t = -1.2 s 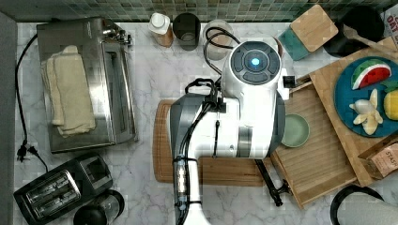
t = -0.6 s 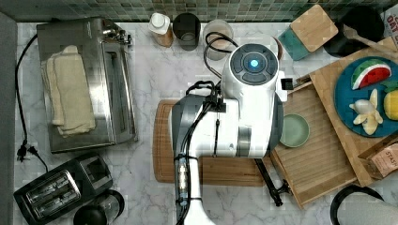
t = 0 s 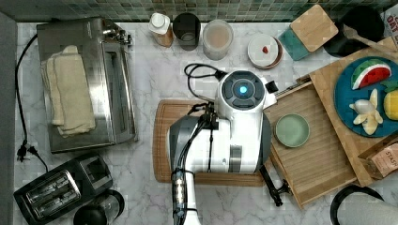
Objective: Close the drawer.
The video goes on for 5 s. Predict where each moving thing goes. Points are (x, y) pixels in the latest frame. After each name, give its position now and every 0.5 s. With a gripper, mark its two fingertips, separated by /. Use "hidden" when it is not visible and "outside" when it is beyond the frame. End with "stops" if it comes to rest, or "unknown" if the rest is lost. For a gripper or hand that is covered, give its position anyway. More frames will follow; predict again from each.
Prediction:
wooden drawer with black handle: (303, 144) (303, 144) (303, 144) (303, 144) (303, 144) (303, 144) (303, 144) (305, 143) (307, 142) (314, 139) (326, 133)
small green bowl: (292, 131) (292, 131) (292, 131) (292, 131) (292, 131) (292, 131) (292, 131) (294, 130) (296, 129) (303, 125) (315, 119)
gripper: (232, 121)/(227, 119) (223, 127)/(217, 127) (214, 148)/(209, 149) (209, 149)/(204, 151) (218, 155)/(213, 158) (234, 162)/(230, 164) (241, 169)/(237, 171) (254, 172)/(249, 174) (265, 174)/(261, 176) (270, 173)/(266, 176) (284, 165)/(280, 167)

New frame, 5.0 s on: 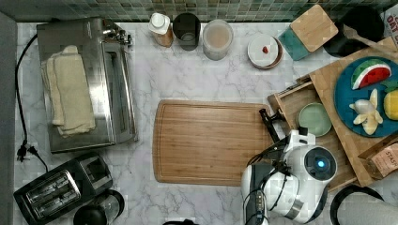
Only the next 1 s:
wooden drawer with black handle: (326, 133) (345, 125) (357, 119)
small green bowl: (315, 119) (330, 113) hidden
gripper: (284, 165)/(280, 167) (302, 153)/(298, 156) (315, 147)/(311, 149)

